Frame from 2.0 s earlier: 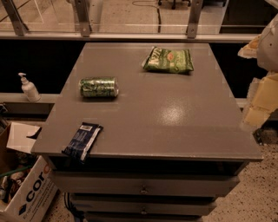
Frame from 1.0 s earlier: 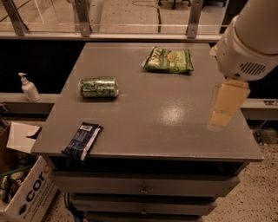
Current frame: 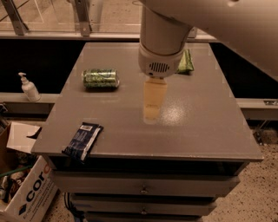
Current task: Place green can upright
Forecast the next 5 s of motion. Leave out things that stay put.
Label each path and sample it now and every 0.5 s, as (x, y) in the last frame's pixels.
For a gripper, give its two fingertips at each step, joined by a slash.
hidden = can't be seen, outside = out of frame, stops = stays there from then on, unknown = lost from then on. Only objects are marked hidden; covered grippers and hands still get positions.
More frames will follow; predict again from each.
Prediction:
green can: (100, 78) (100, 81) (99, 85) (100, 82) (100, 82) (100, 82) (99, 83) (100, 83) (100, 82) stops
robot gripper: (150, 122)/(156, 50) (136, 118)/(141, 48) (132, 115)/(137, 47) (139, 104)/(145, 44) (134, 99)/(140, 42) (122, 97)/(128, 42) (111, 95)/(116, 42) (100, 97)/(105, 45) (93, 99)/(98, 47) (86, 100)/(91, 50) (86, 99)/(89, 51)

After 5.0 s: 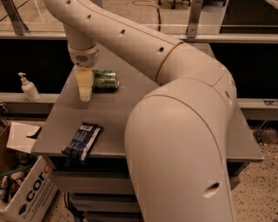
green can: (100, 79) (101, 80) (105, 79) (107, 77) (107, 72) (111, 70) (114, 68) (117, 68) (122, 69) (125, 74) (128, 82)
robot gripper: (86, 99)/(89, 51) (91, 96)/(93, 60) (97, 91)/(98, 72) (99, 88)/(101, 71) (99, 81)/(102, 64) (101, 77)/(105, 61) (103, 73)/(108, 58) (106, 73)/(111, 57) (111, 73)/(116, 57) (114, 78)/(119, 62) (117, 85)/(122, 69)

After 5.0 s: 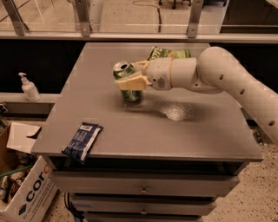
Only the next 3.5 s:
robot gripper: (117, 85)/(122, 69) (118, 86)/(123, 70) (117, 85)/(123, 70) (117, 85)/(123, 69) (120, 92)/(134, 69) (123, 99)/(145, 69) (126, 101)/(150, 69) (143, 95)/(166, 63)

